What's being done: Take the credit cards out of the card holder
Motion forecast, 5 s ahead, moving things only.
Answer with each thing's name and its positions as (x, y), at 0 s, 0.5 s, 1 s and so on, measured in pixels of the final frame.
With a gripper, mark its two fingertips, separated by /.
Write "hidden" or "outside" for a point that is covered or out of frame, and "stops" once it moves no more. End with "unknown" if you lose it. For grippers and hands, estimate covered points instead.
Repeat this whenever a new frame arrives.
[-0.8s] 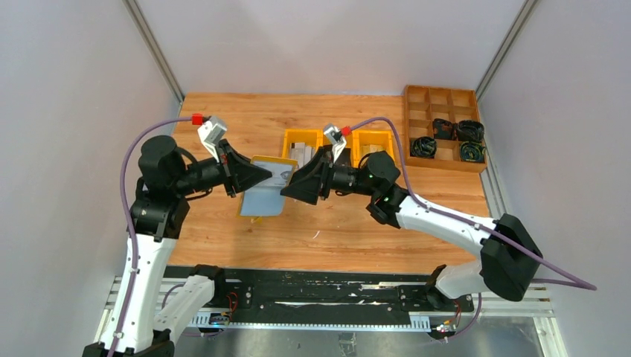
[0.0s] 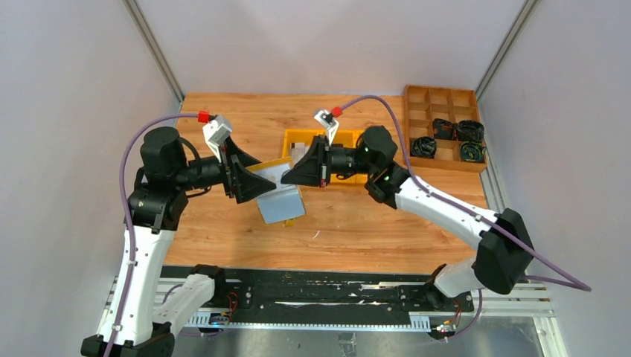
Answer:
yellow card holder with blue-grey sleeves: (277, 191) (295, 211) (299, 222) (292, 204) (282, 170) (281, 170) (280, 172) (280, 175) (280, 176) (279, 173) (277, 170)
silver credit card: (274, 178) (283, 200) (285, 214) (280, 198) (272, 170) (271, 170) (267, 172) (268, 173) (271, 175) (291, 166) (321, 149)
robot's left gripper: (268, 167)/(276, 183) (283, 202)/(284, 212) (285, 221)/(285, 222) (274, 192)/(274, 192) (274, 174)/(274, 174) (274, 174)/(274, 174) (274, 177)/(274, 178) (275, 187)/(275, 187) (274, 188)/(274, 189) (274, 185)/(274, 185) (273, 180)/(273, 181)
robot's right gripper: (282, 178)/(282, 178) (287, 199)/(287, 199) (290, 212)/(290, 212) (310, 173)/(323, 158) (286, 174)/(293, 170) (279, 175)/(281, 173) (273, 170)/(273, 170) (280, 174)/(280, 174) (284, 173)/(283, 173) (288, 170)/(288, 170) (333, 146)/(333, 146)

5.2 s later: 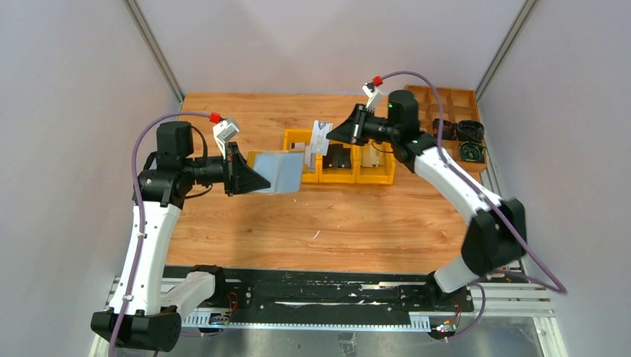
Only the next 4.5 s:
yellow card holder with blue-grey sleeves: (275, 173) (280, 207) (275, 224) (273, 233) hidden hidden (275, 232) stops
silver credit card: (320, 137) (303, 145) (301, 153) stops
robot's left gripper: (271, 183)/(271, 183) (271, 213)/(271, 213) (265, 226)/(265, 227) (271, 206)/(270, 219) (270, 233)/(266, 249) (272, 235)/(268, 257) (267, 180)/(274, 208) (233, 176)/(255, 185) (225, 171)/(250, 176) (219, 172)/(245, 174)
robot's right gripper: (328, 136)/(328, 136) (307, 139)/(307, 139) (295, 145)/(298, 145) (298, 127)/(313, 127) (327, 151)/(345, 150) (364, 164)/(386, 165) (406, 162)/(434, 168) (435, 184)/(461, 194) (432, 184)/(456, 191) (420, 181)/(447, 185)

